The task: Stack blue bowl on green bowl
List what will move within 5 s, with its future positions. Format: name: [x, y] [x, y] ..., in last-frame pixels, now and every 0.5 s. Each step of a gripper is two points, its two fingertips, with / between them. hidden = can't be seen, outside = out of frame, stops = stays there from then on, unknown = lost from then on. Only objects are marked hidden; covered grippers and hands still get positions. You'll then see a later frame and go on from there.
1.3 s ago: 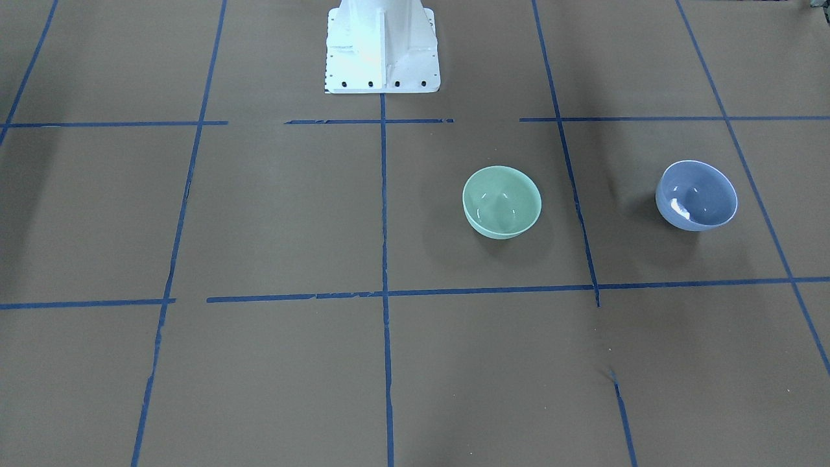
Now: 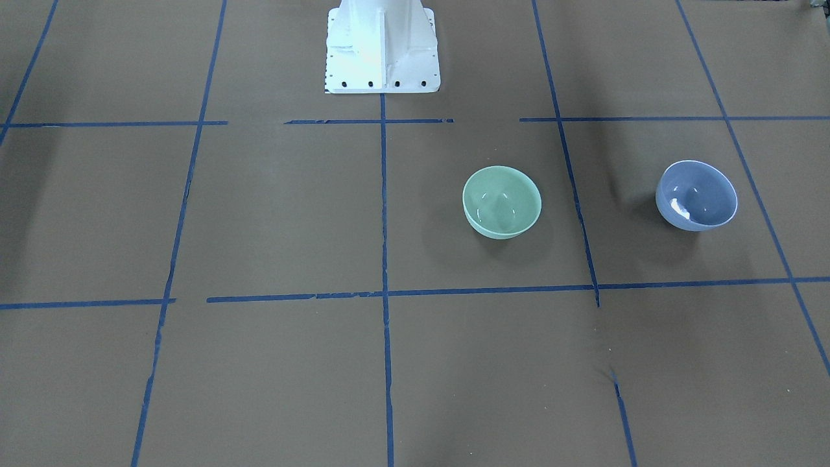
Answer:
blue bowl: [696, 196] [696, 196] [696, 196] [696, 196] [689, 191] [660, 185] [610, 179] [560, 173] [528, 181] [504, 189] [504, 193]
robot's left gripper: outside [802, 185]/[757, 185] [768, 195]/[726, 197] [747, 198]/[717, 199] [720, 192]/[719, 192] [713, 172]/[712, 172] [668, 165]/[666, 165] [576, 163]/[575, 163] [543, 175]/[542, 175] [536, 178]/[534, 179] [536, 182]/[535, 183]

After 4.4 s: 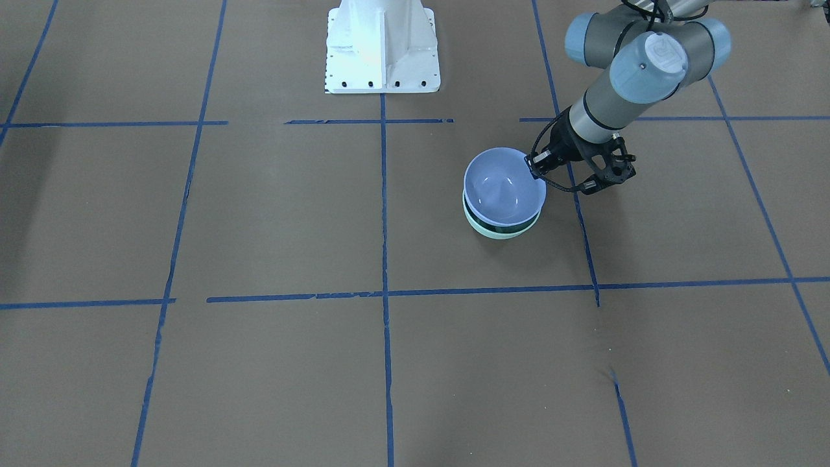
robot's left gripper: [537, 177]/[535, 177] [535, 181]/[534, 182] [538, 183]/[534, 184] [556, 172]/[526, 184] [667, 182]/[625, 191] outside/[787, 165] outside stops

